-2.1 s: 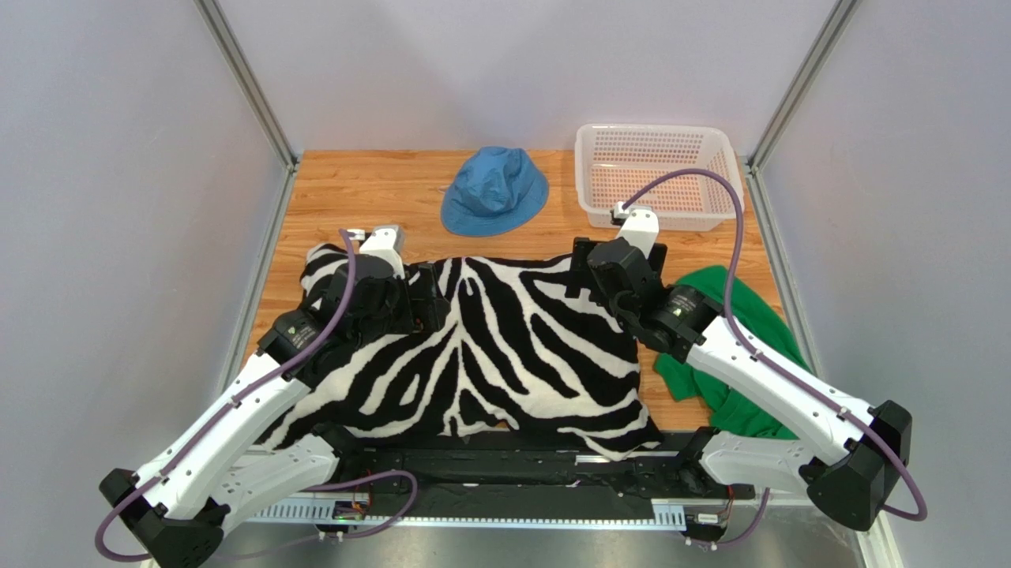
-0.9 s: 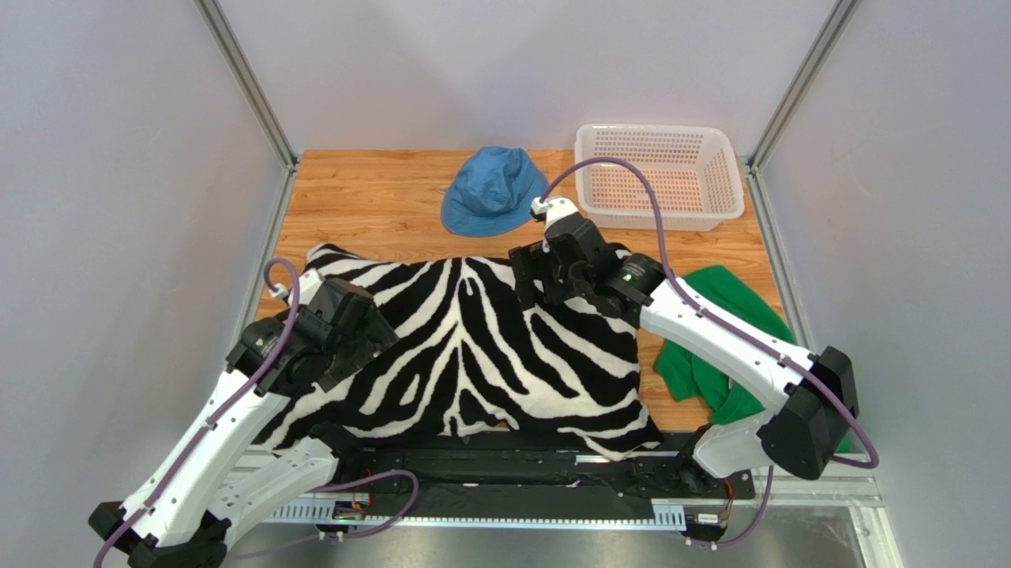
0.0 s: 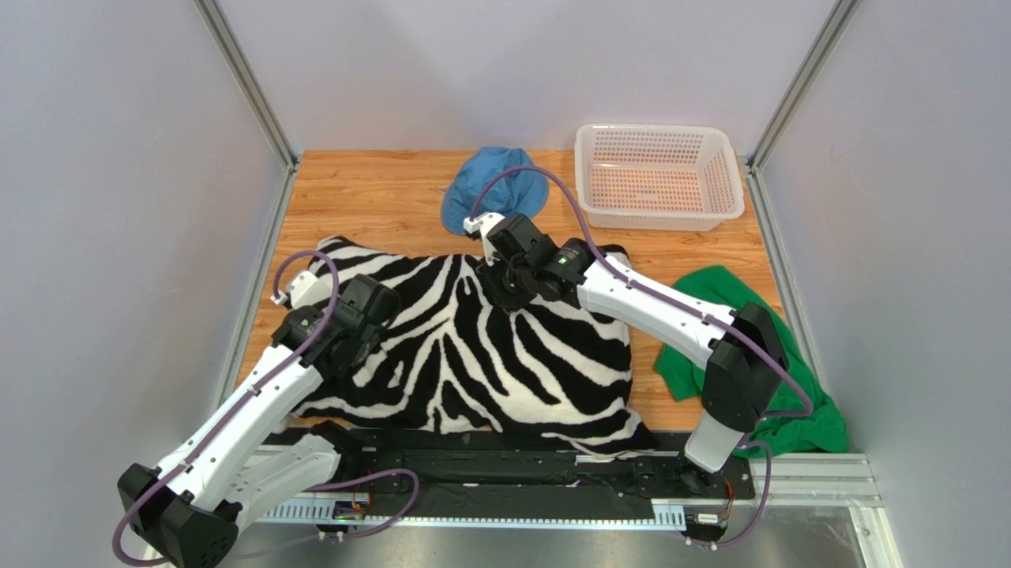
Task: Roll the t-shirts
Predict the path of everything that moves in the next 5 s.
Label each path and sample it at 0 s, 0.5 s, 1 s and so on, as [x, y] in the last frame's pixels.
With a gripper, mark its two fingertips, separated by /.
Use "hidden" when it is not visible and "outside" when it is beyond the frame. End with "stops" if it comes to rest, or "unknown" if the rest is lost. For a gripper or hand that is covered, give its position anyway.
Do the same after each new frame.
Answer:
zebra-striped pillow: [457, 347] [403, 316] [372, 264] [352, 258] [348, 264] [350, 264] [347, 265] [340, 266] stops
robot's left gripper: [360, 336]/[360, 336] [317, 207]/[317, 207] [329, 126]/[329, 126] [323, 133]/[323, 133] [313, 141]/[346, 133] [394, 211]/[424, 207] [419, 326]/[448, 316] [385, 328]/[411, 308] [433, 317]/[461, 312] [442, 323]/[468, 321] [449, 332]/[474, 330]
robot's right gripper: [498, 302]/[498, 302] [444, 277]/[444, 277] [386, 238]/[386, 238] [351, 250]/[351, 250] [326, 252]/[360, 234] [439, 226]/[486, 218] [598, 286]/[644, 300] [649, 319]/[689, 344] [678, 328]/[693, 338] [582, 280]/[582, 280] [633, 325]/[661, 336]

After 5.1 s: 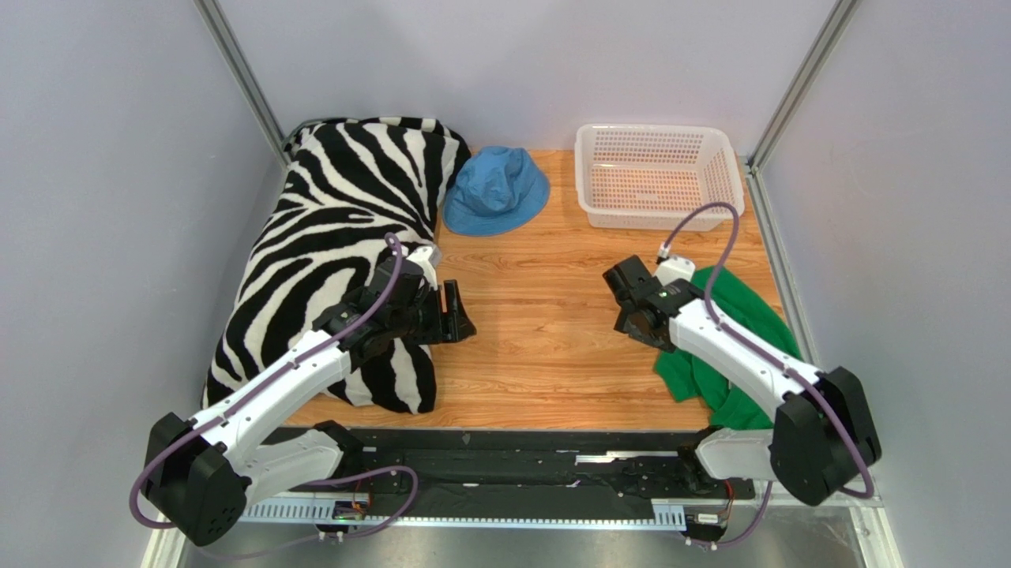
green t-shirt: [746, 366] [746, 366] [746, 366] [704, 340] [638, 320] [632, 317] [632, 317] [627, 320] [599, 321] [554, 320] [548, 319]
robot's left gripper: [449, 332]/[474, 331] [451, 334]/[476, 334] [451, 334]/[475, 333] [440, 331]/[465, 328] [444, 332]/[467, 329] [552, 358]/[570, 361] [579, 358]/[596, 361] [599, 356]/[599, 356] [469, 326]/[469, 326] [435, 303]/[435, 303] [423, 293]/[423, 293]
robot's right gripper: [635, 328]/[664, 339] [658, 344]/[681, 360] [659, 351]/[674, 362] [572, 289]/[572, 289] [570, 285]/[602, 291] [666, 318]/[693, 335] [660, 316]/[687, 331] [657, 316]/[684, 330] [641, 314]/[669, 328] [665, 313]/[690, 329] [688, 332]/[702, 346]

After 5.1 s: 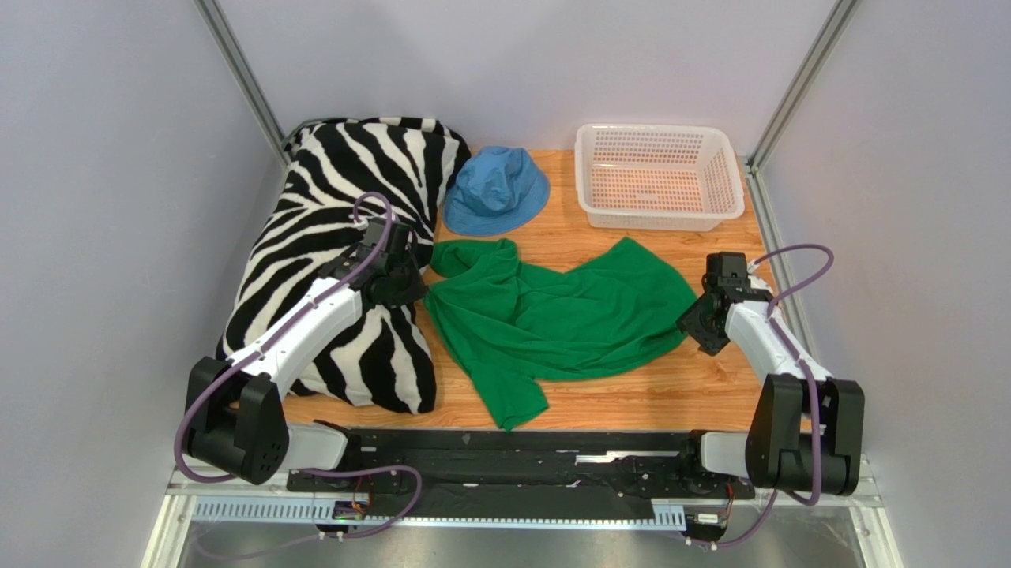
green t-shirt: [548, 319] [548, 319] [548, 319] [561, 313] [573, 306] stops
robot's left gripper: [422, 293]/[422, 293] [423, 292]/[423, 292] [425, 292]/[425, 292] [455, 280]/[455, 280] [453, 317]/[462, 315] [490, 349]/[495, 348] [496, 349]/[504, 347] [501, 352]/[508, 351] [469, 338]/[469, 338] [456, 365]/[464, 365] [480, 371]/[493, 368]
robot's right gripper: [686, 332]/[700, 345] [686, 325]/[698, 337] [694, 326]/[694, 326] [746, 272]/[746, 272] [748, 271]/[748, 271] [741, 270]/[741, 270] [738, 270]/[738, 270] [738, 269]/[738, 269] [741, 261]/[741, 261] stops

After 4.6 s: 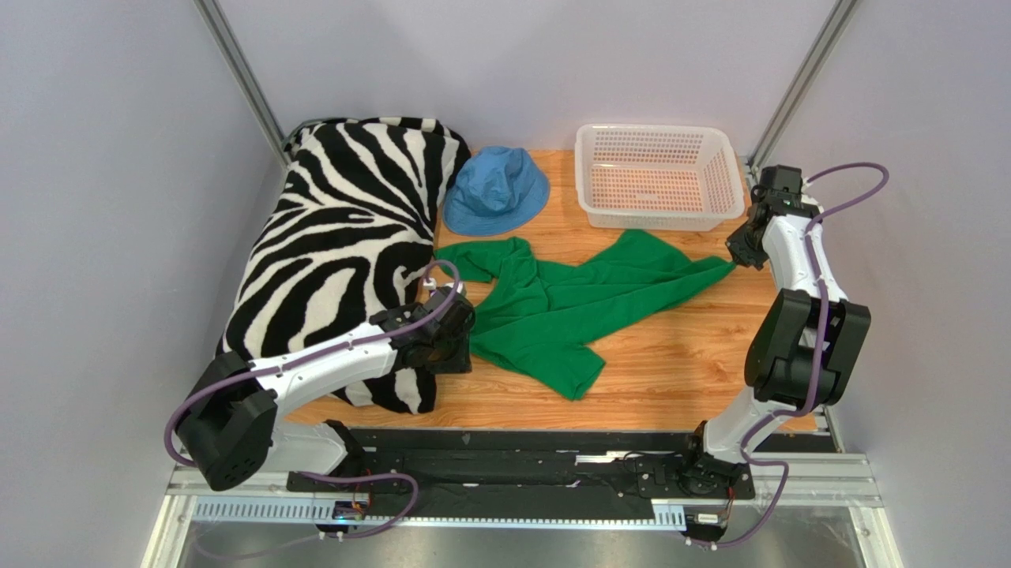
green t-shirt: [569, 301] [570, 301] [570, 301] [568, 301] [562, 282] [567, 260] [557, 264] [559, 170] [559, 174] [556, 287] [559, 297]
blue bucket hat: [496, 192] [496, 192] [496, 192] [496, 192] [496, 192] [496, 192] [496, 192] [496, 192] [498, 194] [507, 202] [515, 210]
robot's left gripper: [461, 368]/[469, 368] [482, 368]/[494, 365] [492, 361]/[502, 358] [497, 352]/[497, 352] [439, 306]/[439, 306] [377, 223]/[377, 223] [371, 122]/[371, 122] [407, 26]/[407, 26] [380, 150]/[380, 150] [425, 364]/[425, 364] [418, 366]/[418, 366]
robot's right gripper: [741, 260]/[741, 260] [738, 259]/[738, 259] [737, 255]/[737, 255] [735, 255]/[735, 255] [750, 232]/[750, 232] [807, 176]/[807, 176] [812, 153]/[812, 153] [811, 83]/[811, 83] [793, 170]/[793, 170] [706, 360]/[706, 360] [724, 373]/[724, 373]

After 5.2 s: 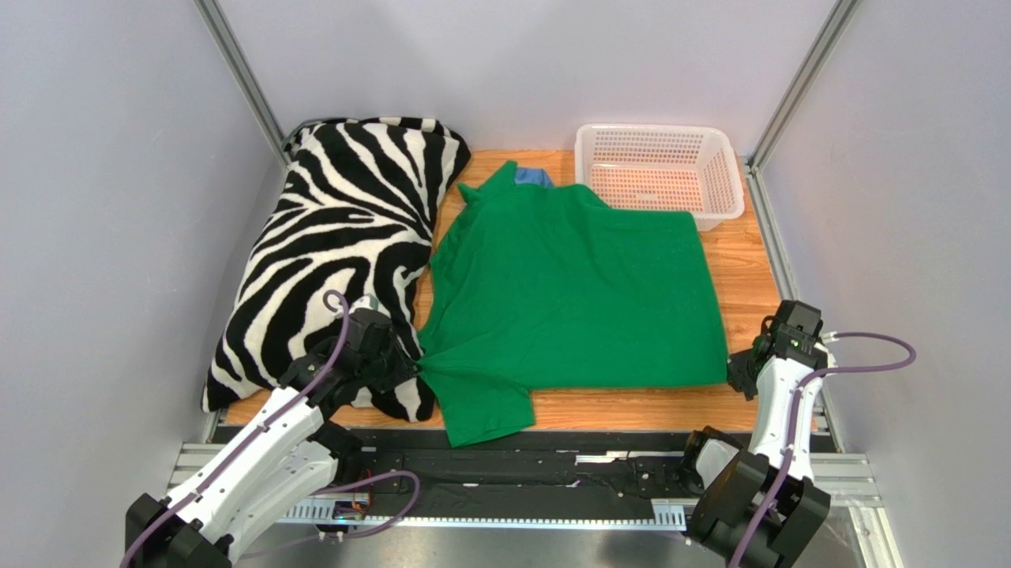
green t-shirt: [561, 298] [561, 304] [565, 295] [563, 275] [562, 270] [559, 268] [559, 268] [559, 268] [559, 268] [561, 270] [573, 296]
blue bucket hat: [517, 211] [520, 218] [520, 219] [520, 219] [520, 219] [520, 219] [520, 219] [520, 219] [520, 219] [520, 219] [536, 238]
robot's left gripper: [419, 369]/[419, 369] [413, 385]/[413, 385] [433, 343]/[433, 343] [441, 300]/[441, 300] [433, 297]/[433, 297] [427, 298]/[427, 298] [416, 302]/[440, 294] [417, 341]/[433, 334] [419, 339]/[439, 331] [435, 335]/[435, 335] [444, 346]/[444, 346]
robot's right gripper: [732, 380]/[732, 380] [736, 382]/[736, 382] [738, 345]/[738, 345] [718, 294]/[718, 294] [720, 289]/[720, 289] [709, 271]/[709, 271] [698, 265]/[718, 281] [703, 311]/[719, 327] [700, 303]/[712, 318] [708, 312]/[708, 312] [738, 341]/[738, 341]

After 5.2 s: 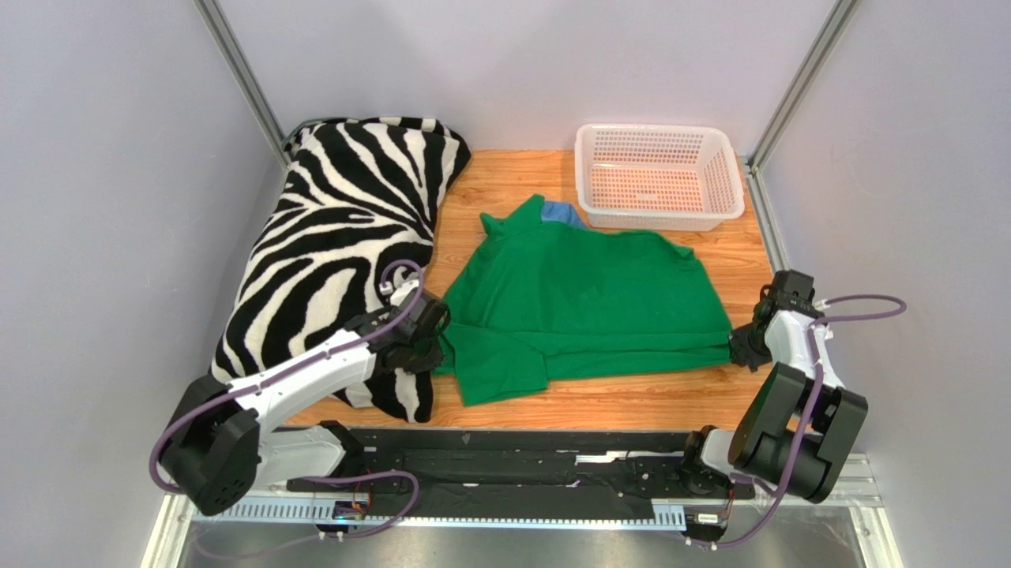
robot's left gripper: [435, 361]/[435, 361] [421, 365]/[444, 360] [434, 404]/[454, 404] [457, 408]/[471, 407] [464, 406]/[464, 406] [472, 367]/[472, 367] [478, 322]/[478, 322] [475, 294]/[475, 294] stops
robot's right gripper: [736, 358]/[736, 358] [728, 344]/[741, 367] [624, 328]/[646, 339] [541, 390]/[564, 391] [533, 395]/[542, 396] [517, 364]/[517, 364] [528, 317]/[528, 318] [545, 321]/[559, 322] [581, 358]/[595, 359] [588, 357]/[604, 357] [592, 347]/[614, 348]

